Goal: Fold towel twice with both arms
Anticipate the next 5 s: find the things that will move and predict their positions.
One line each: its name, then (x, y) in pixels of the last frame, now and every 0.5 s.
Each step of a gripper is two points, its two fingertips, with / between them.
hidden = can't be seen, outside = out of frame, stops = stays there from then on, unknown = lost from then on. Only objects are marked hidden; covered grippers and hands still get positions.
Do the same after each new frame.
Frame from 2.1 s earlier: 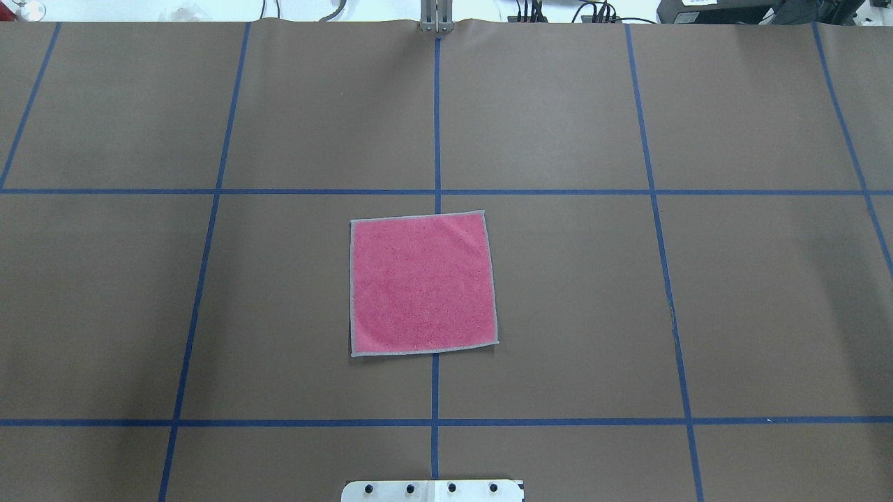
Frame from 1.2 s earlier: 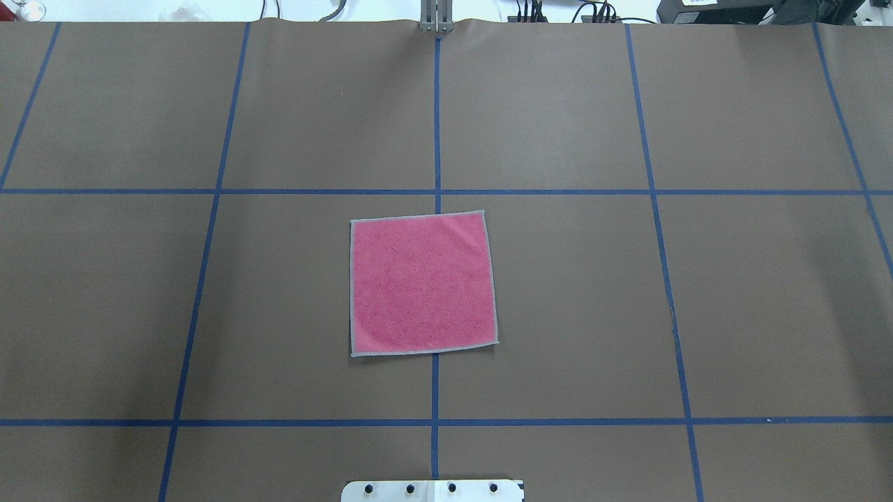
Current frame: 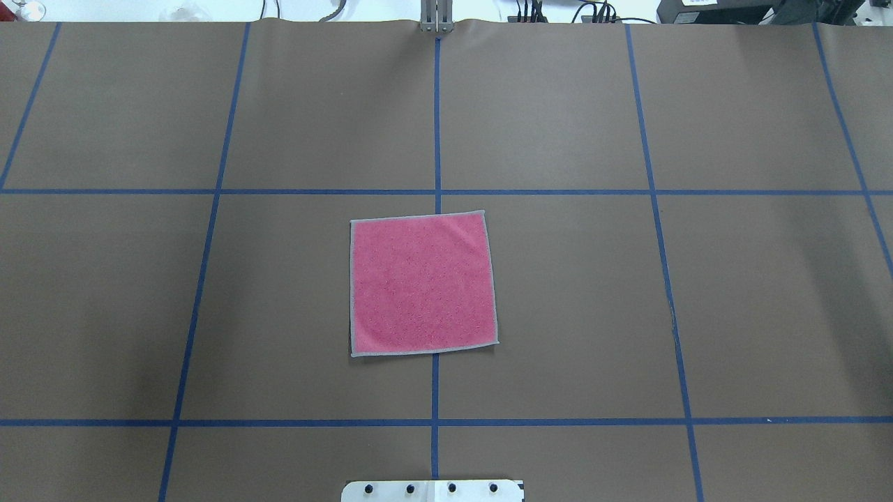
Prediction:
robot's left gripper: outside outside outside (51, 185)/(92, 189) (138, 231)/(180, 219) (231, 293)/(272, 268) (299, 346)/(340, 317) (337, 366)/(379, 336) (347, 364)/(387, 337) (346, 354)/(383, 328) (353, 347)/(385, 323)
robot's right gripper: outside outside outside (863, 166)/outside (787, 191)/(825, 218) (700, 226)/(735, 260) (633, 265)/(663, 301) (559, 280)/(588, 316) (525, 283)/(550, 316) (519, 280)/(545, 313) (518, 279)/(543, 313)

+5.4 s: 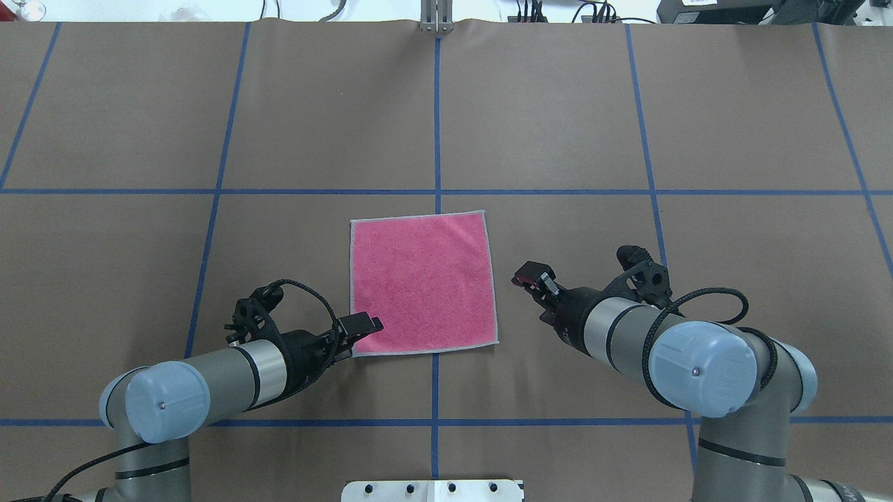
robot's left gripper: (351, 348)/(380, 324) (347, 344)/(376, 320) (350, 342)/(378, 319) (354, 344)/(381, 321) (356, 343)/(383, 321) (358, 343)/(380, 325) (362, 345)/(380, 330) (360, 350)/(377, 336) (360, 353)/(373, 343) stops

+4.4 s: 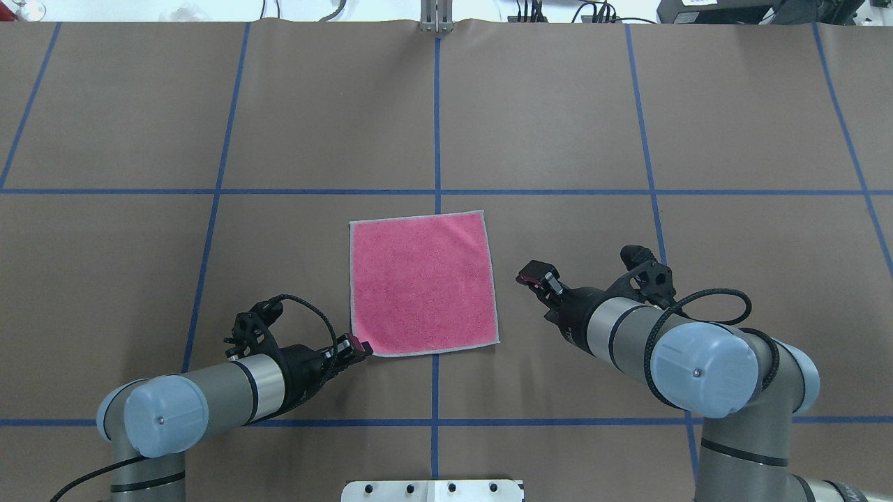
pink and grey towel: (423, 284) (423, 284) (423, 284) (423, 284) (423, 284) (423, 284) (423, 284) (422, 286) (426, 295) (433, 308) (434, 307)
robot's right gripper: (522, 277)/(548, 311) (522, 279)/(548, 312) (514, 290)/(540, 321) (493, 304)/(521, 334) (484, 320)/(511, 348) (485, 325)/(504, 346) (490, 329)/(496, 335) (491, 327)/(491, 327) (489, 340)/(489, 340) (493, 351)/(493, 351) (499, 333)/(500, 333)

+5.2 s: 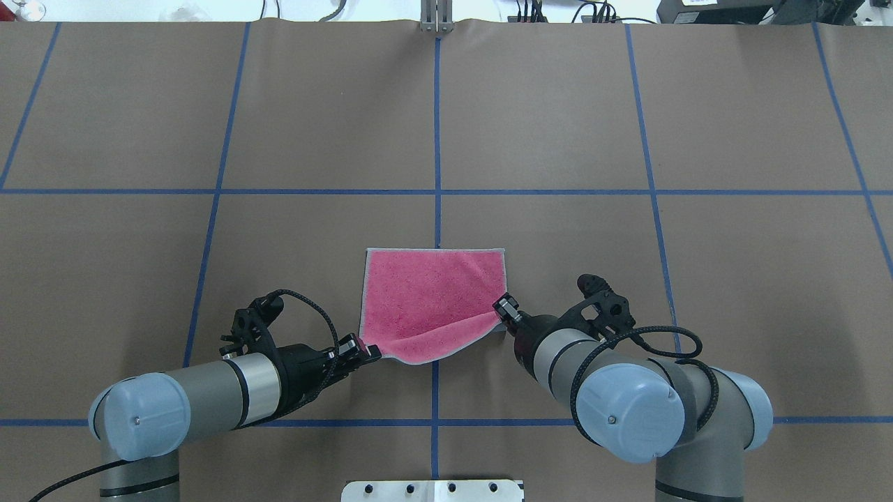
pink and grey towel: (434, 303) (435, 295) (435, 290) (435, 287) stops
robot's left gripper: (378, 351)/(379, 351) (385, 321)/(385, 321) (378, 301)/(379, 301) (371, 290)/(372, 290) (369, 285)/(369, 284) (377, 276)/(378, 276) (376, 275)/(377, 275) (381, 272)/(382, 272) (378, 268)/(378, 267) (366, 271)/(381, 258) (351, 276)/(385, 250)
robot's right gripper: (505, 317)/(505, 317) (503, 298)/(503, 298) (505, 293)/(505, 293) (510, 286)/(511, 286) (509, 272)/(509, 273) (507, 266)/(507, 266) (498, 258)/(499, 258) (499, 256)/(499, 256) (503, 252)/(503, 252) (495, 239)/(511, 255) (489, 216)/(528, 249)

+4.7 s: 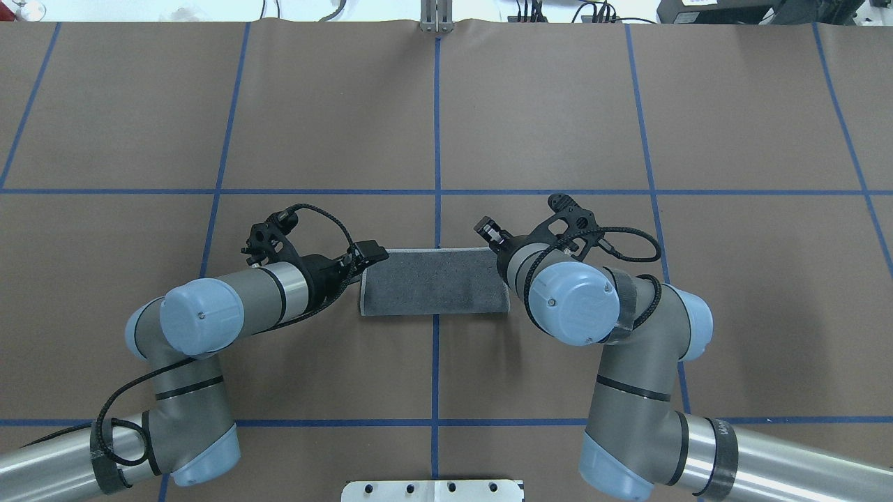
pink and grey towel: (435, 282) (435, 282) (435, 282) (435, 282) (435, 282) (435, 282) (435, 282) (435, 282) (415, 281) (381, 279) (352, 278)
robot's left gripper: (363, 272)/(384, 255) (346, 275)/(382, 252) (337, 283)/(374, 260) (342, 294)/(377, 267) (351, 310)/(384, 283) (356, 312)/(384, 291) (360, 311)/(382, 295) (363, 309)/(380, 297) (368, 303)/(372, 300) (342, 294)/(342, 294) (284, 277)/(284, 277)
robot's right gripper: (489, 232)/(516, 257) (496, 205)/(538, 237) (550, 172)/(599, 193) (631, 141)/(686, 144) (705, 130)/(761, 120) (714, 132)/(770, 121) (716, 133)/(772, 122) (717, 133)/(773, 121) (718, 133)/(774, 122) stops

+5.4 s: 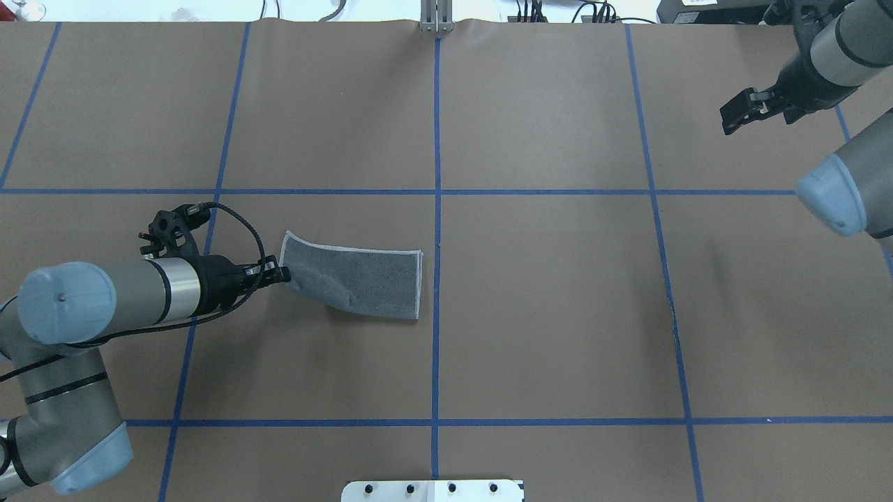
pink and grey towel: (352, 279) (369, 279) (392, 281) (411, 282) stops
robot's left gripper: (289, 273)/(290, 273) (341, 269)/(341, 268) (388, 273)/(388, 273) (428, 276)/(428, 276) (435, 273)/(449, 270) (404, 267)/(455, 259) (319, 239)/(375, 244) (173, 192)/(229, 210) outside/(47, 187) outside outside
robot's right gripper: (727, 130)/(783, 120) (728, 129)/(785, 119) (730, 128)/(787, 118) (731, 128)/(788, 118) (730, 128)/(787, 118) (746, 122)/(803, 113) (850, 126)/outside outside outside outside outside

